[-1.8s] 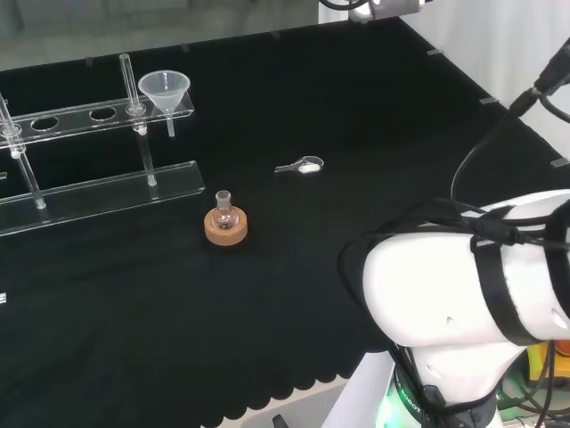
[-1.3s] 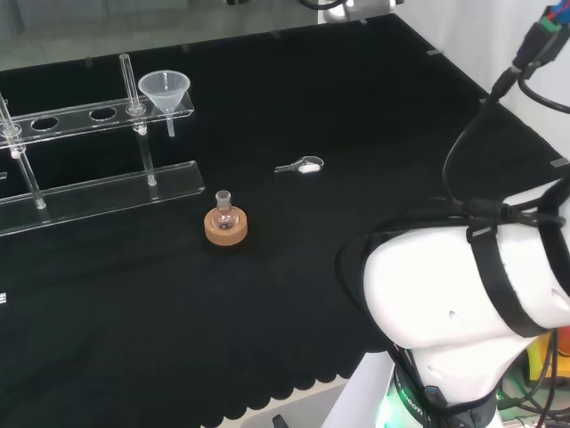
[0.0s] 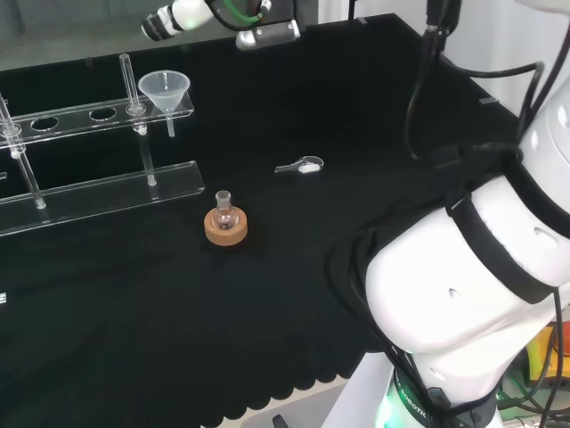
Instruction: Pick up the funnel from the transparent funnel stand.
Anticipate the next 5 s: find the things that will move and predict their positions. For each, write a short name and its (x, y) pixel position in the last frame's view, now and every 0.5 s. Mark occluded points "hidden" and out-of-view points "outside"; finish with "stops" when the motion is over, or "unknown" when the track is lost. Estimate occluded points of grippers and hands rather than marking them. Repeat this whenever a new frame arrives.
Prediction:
robot's hand: outside (138, 2) (128, 13) (127, 35) (133, 53) (130, 64) (128, 72) (128, 71) (139, 80) stops

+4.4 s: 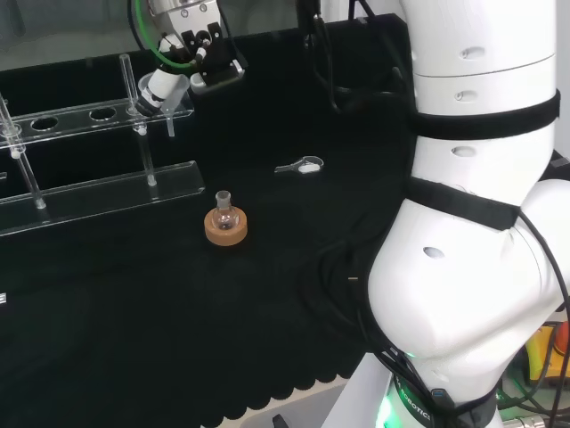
translucent plastic funnel: (166, 94) (166, 94) (166, 94) (166, 94) (166, 94) (166, 94) (165, 93) (165, 91) (164, 83) (162, 65) (165, 48)
robot's hand: (140, 83) (136, 81) (151, 89) (154, 91) (156, 91) (156, 91) (157, 94) (158, 93) (158, 87) (158, 70) (161, 50)

